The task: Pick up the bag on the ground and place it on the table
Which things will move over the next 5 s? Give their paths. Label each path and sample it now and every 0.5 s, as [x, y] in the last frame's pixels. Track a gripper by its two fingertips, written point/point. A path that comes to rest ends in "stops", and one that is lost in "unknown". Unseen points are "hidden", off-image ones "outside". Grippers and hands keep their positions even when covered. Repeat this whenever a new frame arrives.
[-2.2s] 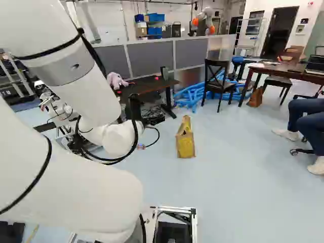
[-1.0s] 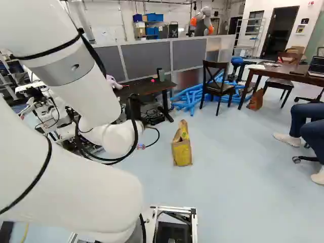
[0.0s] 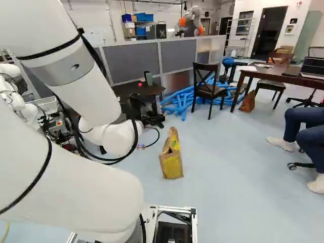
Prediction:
tan and yellow tote bag: [172, 155] [165, 163] [158, 171] [155, 175] stops
robot gripper: [125, 116]/[149, 113] [125, 116]/[149, 113] [125, 116]/[149, 113] [125, 116]/[149, 113] [127, 113]/[151, 110] [131, 110]/[154, 107] [136, 108]/[157, 105] [138, 110]/[159, 107] [140, 112]/[160, 109] [141, 117]/[160, 114] [141, 124]/[160, 120]

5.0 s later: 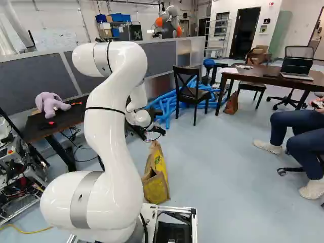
robot gripper: [141, 124]/[160, 120] [141, 130]/[160, 127] [141, 137]/[159, 134] [142, 144]/[160, 140] [143, 151]/[161, 147] [144, 157]/[162, 153] [145, 162]/[162, 158] [145, 166]/[162, 162] [148, 169]/[159, 166] [151, 171]/[156, 169] [150, 171]/[154, 170]

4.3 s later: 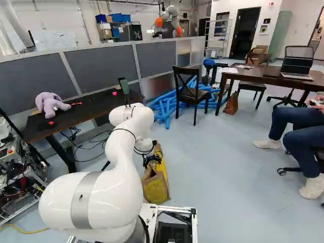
tan and yellow tote bag: [155, 176] [155, 177] [155, 178] [152, 179] [149, 180] [146, 181] [146, 182] [147, 182] [148, 180] [148, 178] [147, 176]
robot gripper: [152, 171]/[156, 169] [151, 171]/[155, 170] [150, 171]/[153, 170] [147, 171]/[150, 170] [144, 171]/[146, 171] [141, 172]/[143, 172] [140, 173]/[143, 172] [141, 172]/[144, 171] [142, 170]/[145, 169] [142, 167]/[144, 167] [141, 164]/[144, 164]

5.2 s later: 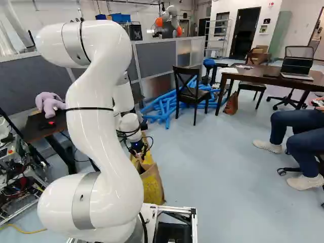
tan and yellow tote bag: [146, 175] [149, 172] [151, 169] [151, 164] [149, 159] [146, 154] [142, 150] [143, 146] [144, 141] [143, 136] [142, 130]
robot gripper: [141, 163]/[143, 162] [144, 159]/[147, 159] [147, 155]/[150, 155] [149, 150]/[151, 149] [146, 144]/[148, 143] [140, 138]/[143, 138] [134, 134]/[137, 134] [135, 130]/[138, 129] [137, 124]/[139, 123] [137, 118]/[139, 117] [135, 111]/[138, 111]

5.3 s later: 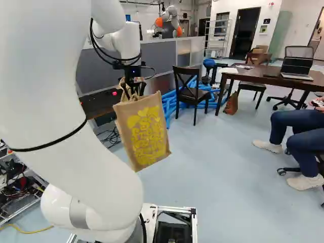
tan and yellow tote bag: [142, 126] [140, 121] [139, 114] [138, 110] stops
robot gripper: [135, 107]/[137, 106] [133, 101]/[135, 100] [131, 94]/[133, 93] [130, 91]/[132, 90] stops

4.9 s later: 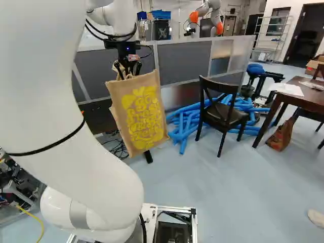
tan and yellow tote bag: [138, 110] [137, 110] [138, 110] [138, 110] [138, 110] [139, 110] [138, 109] [139, 107] [138, 105] [135, 103] [132, 101]

